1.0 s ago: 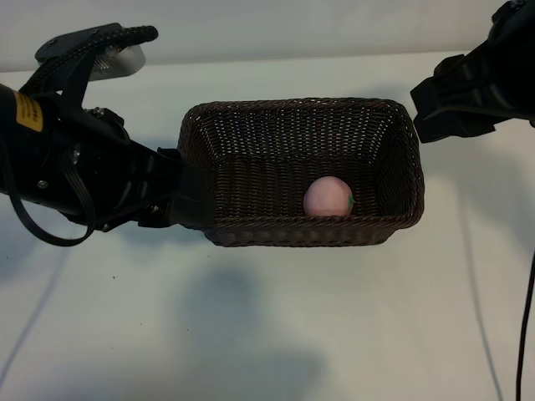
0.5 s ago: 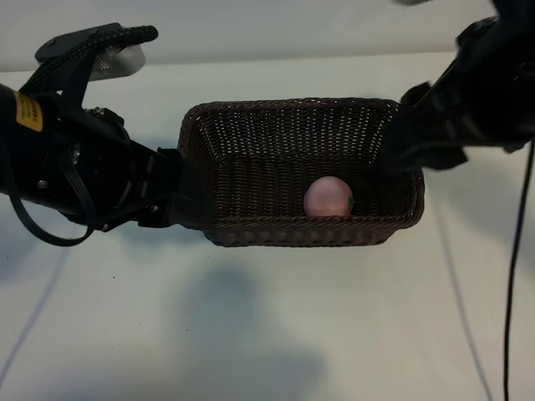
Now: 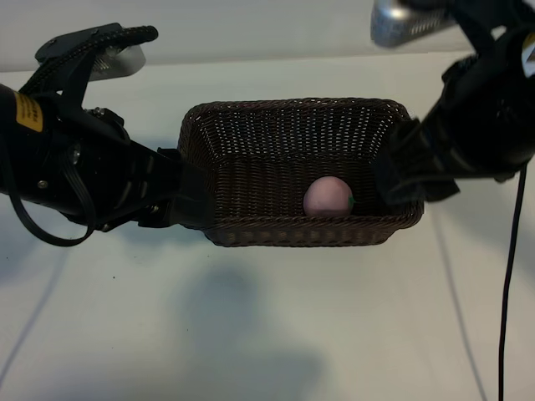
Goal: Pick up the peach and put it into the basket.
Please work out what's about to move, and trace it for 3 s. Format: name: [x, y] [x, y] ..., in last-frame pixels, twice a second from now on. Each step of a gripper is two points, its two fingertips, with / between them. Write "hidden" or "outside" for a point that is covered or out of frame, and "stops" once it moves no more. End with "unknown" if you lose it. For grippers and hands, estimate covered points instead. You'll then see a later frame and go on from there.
robot's right gripper: [387, 188]/[431, 168] [413, 188]/[460, 171] [424, 178]/[474, 164] [429, 206]/[478, 191] [426, 211]/[475, 197] stops

